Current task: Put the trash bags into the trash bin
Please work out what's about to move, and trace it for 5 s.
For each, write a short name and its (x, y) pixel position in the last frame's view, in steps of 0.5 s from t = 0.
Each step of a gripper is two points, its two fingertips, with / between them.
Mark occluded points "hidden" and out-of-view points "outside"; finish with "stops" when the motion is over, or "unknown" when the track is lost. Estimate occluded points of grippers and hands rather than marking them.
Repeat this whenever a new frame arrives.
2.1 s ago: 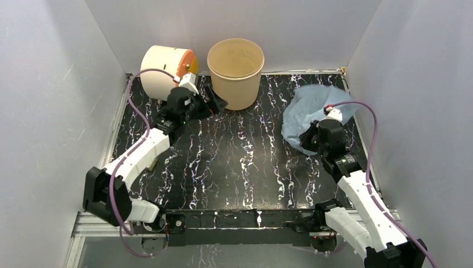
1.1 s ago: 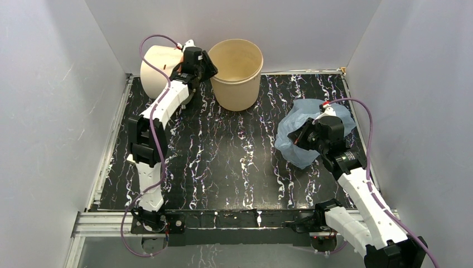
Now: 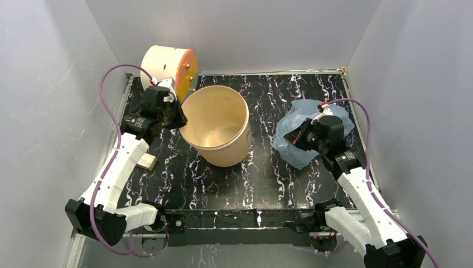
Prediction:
light blue plastic trash bag: (310, 133) (298, 135) (286, 139) (288, 153) (291, 169) (287, 167) (285, 163) (286, 160) (286, 161) (296, 156) (309, 150)
robot's left gripper: (185, 120)/(187, 119) (182, 125)/(189, 124) (179, 122)/(198, 120) (200, 152)/(210, 159) (200, 160)/(208, 170) (216, 166)/(224, 179) (234, 178)/(243, 198) (241, 174)/(251, 193) (248, 170)/(258, 188) (263, 173)/(264, 174) (276, 150)/(277, 151)
robot's right gripper: (286, 135)/(286, 135) (279, 130)/(279, 130) (283, 129)/(283, 129) (293, 140)/(293, 140) (290, 145)/(290, 145) (283, 143)/(283, 143) (282, 134)/(282, 134) (280, 133)/(280, 133) (278, 132)/(278, 132) (283, 124)/(283, 124) (315, 120)/(315, 120)

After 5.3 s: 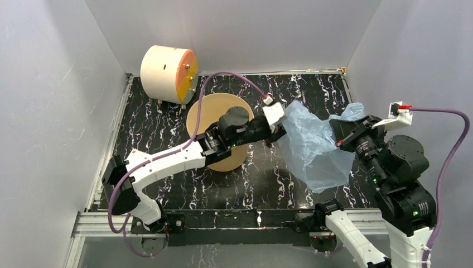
light blue plastic trash bag: (319, 145) (293, 113) (275, 105) (268, 114) (267, 121) (258, 115) (253, 113) (251, 113) (251, 112) stops
robot's left gripper: (293, 126)/(294, 127) (281, 85)/(281, 86) (266, 81)/(266, 82) (251, 97)/(252, 98) (241, 113)/(242, 114) (224, 115)/(225, 115) (215, 119)/(225, 127) (201, 121)/(216, 135) (198, 95)/(217, 108) (212, 113)/(222, 118) (198, 110)/(214, 117)
robot's right gripper: (332, 119)/(332, 119) (318, 124)/(318, 124) (305, 118)/(305, 118) (299, 116)/(299, 116) (296, 109)/(296, 109) (290, 97)/(290, 97) (283, 88)/(283, 88) (283, 89)/(283, 89) (280, 92)/(280, 92) (274, 91)/(274, 91) (264, 92)/(264, 92)

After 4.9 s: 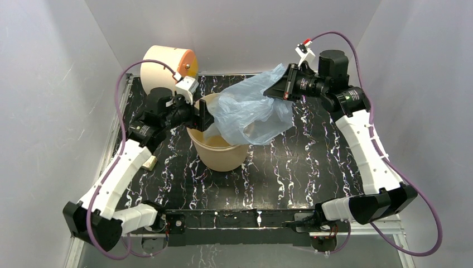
light blue plastic trash bag: (251, 110) (250, 109) (250, 108) (243, 105) (238, 105) (232, 115) (228, 123) (229, 122) (229, 120) (226, 125) (227, 126)
robot's left gripper: (201, 112)/(215, 118) (193, 109)/(210, 117) (209, 114)/(220, 128) (214, 113)/(216, 115) (199, 118)/(211, 122) (181, 98)/(202, 103) (201, 85)/(216, 84) (221, 98)/(225, 101) (213, 116)/(217, 118) (197, 86)/(211, 87) (230, 92)/(233, 94)
robot's right gripper: (264, 92)/(264, 92) (263, 89)/(263, 89) (258, 89)/(258, 89) (246, 82)/(246, 82) (226, 88)/(226, 88) (218, 100)/(218, 100) (210, 128)/(210, 128) (215, 114)/(215, 114) (222, 100)/(222, 100) (213, 114)/(213, 114) (213, 114)/(213, 114)

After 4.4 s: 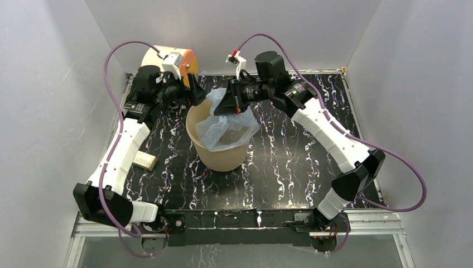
robot's left gripper: (195, 91)/(210, 93) (227, 87)/(231, 88) (222, 113)/(224, 114) (203, 104)/(214, 107) (179, 98)/(198, 102) (205, 118)/(215, 126) (203, 121)/(203, 121) (193, 116)/(204, 119) (200, 107)/(212, 112) (198, 113)/(212, 117) (206, 111)/(217, 115)
robot's right gripper: (214, 112)/(214, 112) (213, 116)/(213, 116) (217, 104)/(217, 104) (219, 105)/(219, 105) (214, 107)/(214, 107) (209, 100)/(209, 100) (206, 99)/(215, 98) (226, 112)/(234, 108) (218, 128)/(226, 124) (221, 133)/(224, 132) (222, 132)/(224, 131)

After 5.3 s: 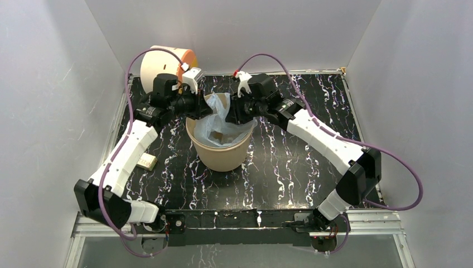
beige trash bin: (220, 132) (220, 132) (220, 132) (220, 132) (220, 132) (220, 132) (220, 132) (220, 132) (223, 132) (227, 132) (230, 132)
light blue plastic trash bag: (223, 123) (223, 123) (223, 122) (224, 122) (224, 122) (221, 121) (219, 117) (220, 117) (224, 118) (230, 118) (232, 117)
robot's left gripper: (212, 111)/(213, 111) (189, 121)/(196, 123) (186, 95)/(206, 103) (204, 98)/(218, 102) (216, 105)/(219, 106) (196, 99)/(197, 99) (172, 114)/(173, 114) (167, 127)/(169, 126) (185, 128)/(187, 128) (201, 128)/(202, 128) (195, 123)/(200, 123)
robot's right gripper: (226, 120)/(229, 118) (225, 120)/(231, 119) (222, 121)/(227, 119) (221, 121)/(226, 119) (221, 121)/(226, 119) (229, 114)/(231, 113) (253, 97)/(254, 97) (262, 107)/(264, 107) (254, 111)/(257, 111) (271, 112)/(278, 112) (276, 103)/(291, 102)

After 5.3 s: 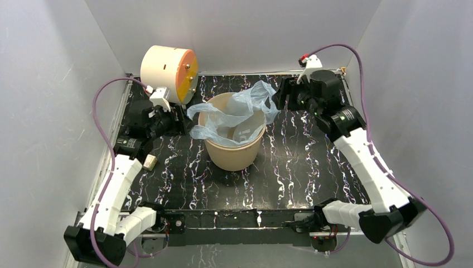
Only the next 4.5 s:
robot's left gripper: (181, 122)/(194, 122) (177, 102)/(196, 108) (227, 95)/(237, 111) (234, 113)/(240, 134) (228, 120)/(228, 121) (206, 97)/(207, 98) (212, 101)/(212, 102) (209, 93)/(209, 93) (212, 82)/(229, 97) (235, 96)/(247, 114)
robot's right gripper: (273, 97)/(290, 95) (259, 91)/(274, 87) (266, 93)/(266, 93) (265, 92)/(265, 92) (268, 94)/(268, 94) (282, 101)/(282, 101) (277, 114)/(277, 114) (285, 104)/(285, 104) (276, 108)/(276, 108) (274, 107)/(274, 107)

